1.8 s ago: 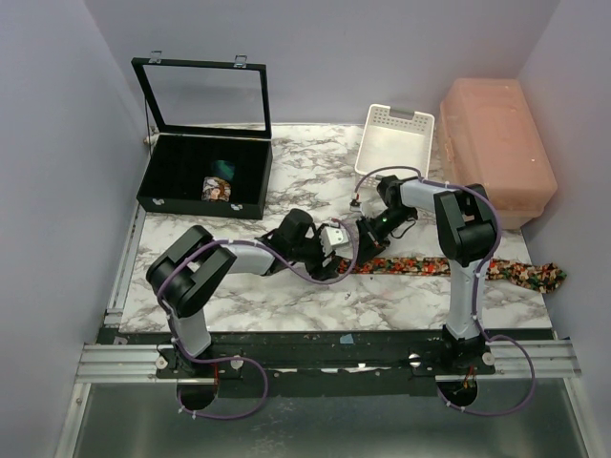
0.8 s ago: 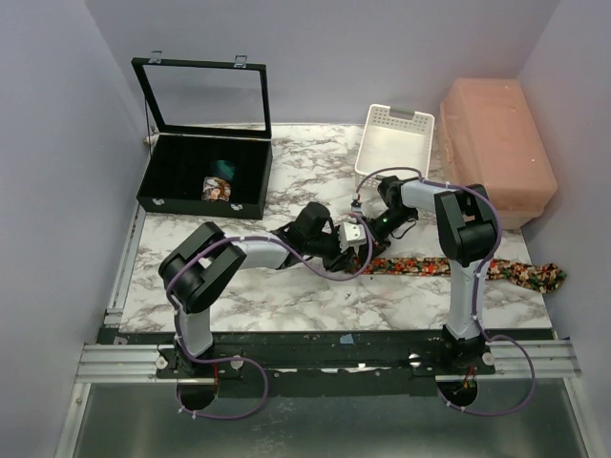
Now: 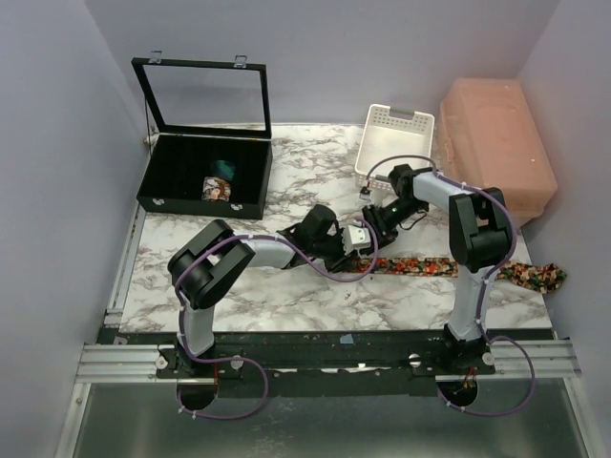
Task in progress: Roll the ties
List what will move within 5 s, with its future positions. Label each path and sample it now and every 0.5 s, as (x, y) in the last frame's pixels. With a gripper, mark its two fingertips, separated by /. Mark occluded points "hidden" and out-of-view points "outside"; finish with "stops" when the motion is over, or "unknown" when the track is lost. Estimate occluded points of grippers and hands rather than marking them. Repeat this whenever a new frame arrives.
robot's left gripper: (353, 260)/(355, 267) (353, 260)/(355, 267) (353, 259)/(355, 269) (340, 254)/(345, 274) (353, 256)/(358, 277) (357, 262)/(359, 270) (356, 262)/(357, 270) (343, 257)/(347, 275) (354, 261)/(355, 272) stops
robot's right gripper: (360, 253)/(365, 254) (353, 257)/(359, 259) (356, 263)/(356, 263) (360, 265)/(360, 265) (358, 264)/(358, 264) (359, 264)/(359, 264) (367, 264)/(367, 264) (370, 267)/(370, 267) (369, 267)/(370, 267) (357, 269)/(357, 269) (357, 266)/(358, 266)

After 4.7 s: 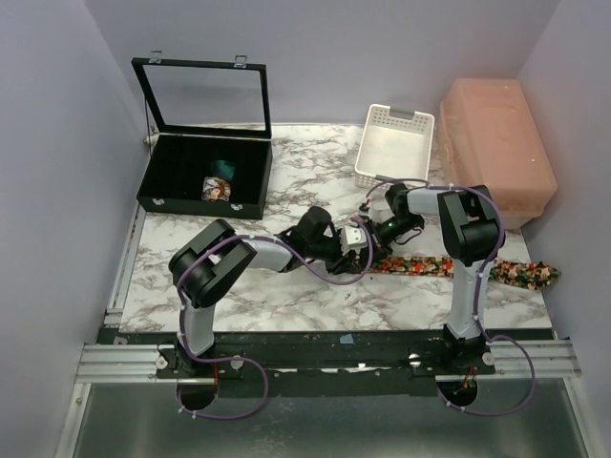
robot's left gripper: (357, 261)/(358, 269) (353, 263)/(354, 271) (353, 262)/(355, 270) (354, 262)/(355, 269) (340, 255)/(346, 277) (353, 260)/(355, 271) (367, 257)/(369, 266) (364, 259)/(365, 267) (360, 258)/(362, 266) (359, 258)/(361, 266) (353, 252)/(357, 272)
robot's right gripper: (357, 267)/(357, 267) (360, 264)/(362, 265) (364, 255)/(371, 257) (360, 257)/(362, 258) (368, 262)/(368, 262) (368, 262)/(368, 262) (366, 263)/(366, 263) (364, 261)/(367, 262) (361, 250)/(368, 252) (363, 256)/(363, 256) (370, 259)/(370, 259)

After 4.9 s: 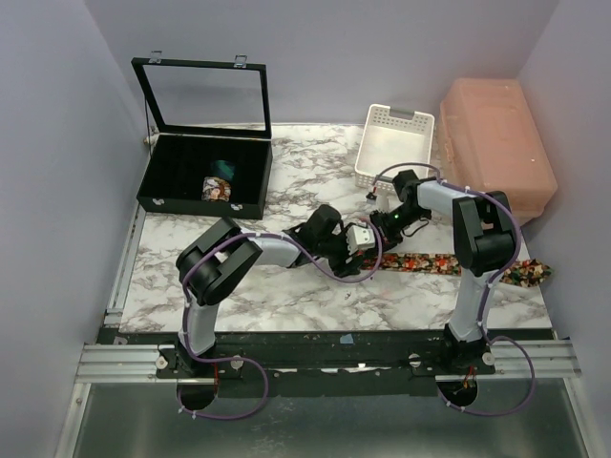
floral patterned tie: (457, 265) (455, 266) (452, 264) (446, 263) (446, 263) (447, 264) (446, 265) (441, 265) (433, 262) stops
robot's left gripper: (355, 252)/(359, 271) (352, 252)/(358, 274) (357, 261)/(359, 269) (352, 261)/(353, 269) (352, 260)/(353, 269) (352, 260)/(353, 269) (338, 249)/(343, 271) (346, 253)/(351, 275) (348, 260)/(350, 268) stops
robot's right gripper: (368, 258)/(368, 258) (370, 262)/(370, 262) (363, 260)/(364, 260) (370, 247)/(376, 249) (357, 253)/(364, 257) (358, 260)/(359, 260) (364, 265)/(365, 265) (357, 265)/(357, 265) (357, 253)/(365, 251) (364, 213)/(387, 211) (357, 241)/(365, 246)

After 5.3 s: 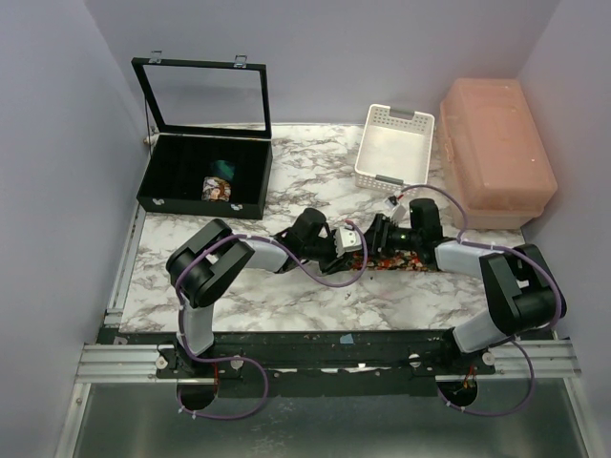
robot's left gripper: (349, 259)/(351, 267) (350, 257)/(351, 265) (351, 256)/(352, 264) (352, 255)/(354, 264) (339, 249)/(344, 271) (350, 256)/(353, 268) (348, 256)/(350, 265) (350, 257)/(352, 265) (350, 257)/(352, 265) (340, 253)/(346, 274) (350, 251)/(353, 267)
robot's right gripper: (350, 247)/(357, 251) (345, 253)/(354, 255) (351, 251)/(364, 252) (357, 252)/(358, 253) (360, 254)/(360, 254) (352, 257)/(352, 257) (352, 248)/(360, 249) (353, 259)/(358, 261) stops

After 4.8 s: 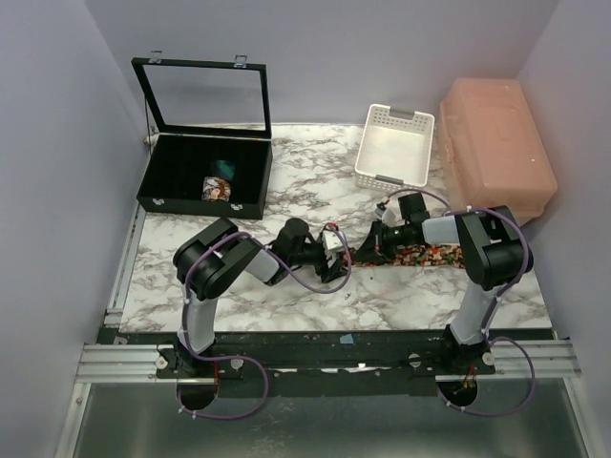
robot's right gripper: (354, 260)/(354, 260) (353, 257)/(359, 260) (350, 255)/(358, 259) (358, 257)/(358, 257) (361, 261)/(361, 261) (358, 254)/(362, 259) (354, 251)/(362, 254) (359, 256)/(360, 257) (357, 262)/(358, 263) (353, 256)/(356, 260) (360, 250)/(368, 253)

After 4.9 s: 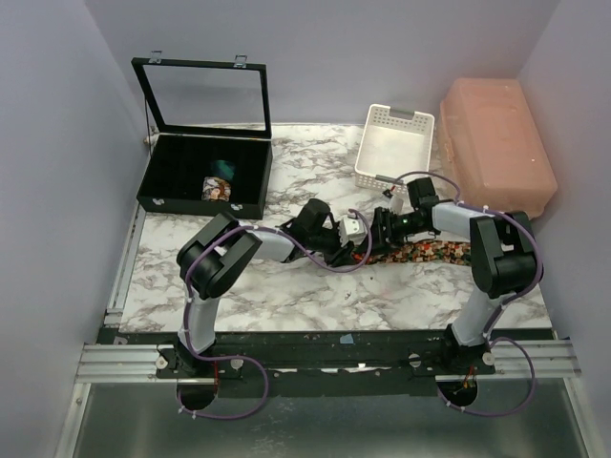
robot's left gripper: (354, 255)/(355, 262) (354, 254)/(355, 262) (345, 244)/(350, 264) (359, 253)/(361, 260) (358, 253)/(360, 261) (359, 253)/(361, 261) (353, 246)/(358, 267) (362, 243)/(367, 268) (359, 255)/(361, 264) (354, 255)/(356, 263) (354, 253)/(356, 265)
robot's right gripper: (359, 249)/(368, 253) (364, 255)/(364, 255) (366, 256)/(366, 256) (365, 254)/(367, 255) (363, 245)/(371, 249) (364, 252)/(364, 252) (375, 255)/(376, 255) (378, 256)/(378, 256) (365, 258)/(367, 259) (353, 252)/(360, 255) (359, 255)/(359, 255)

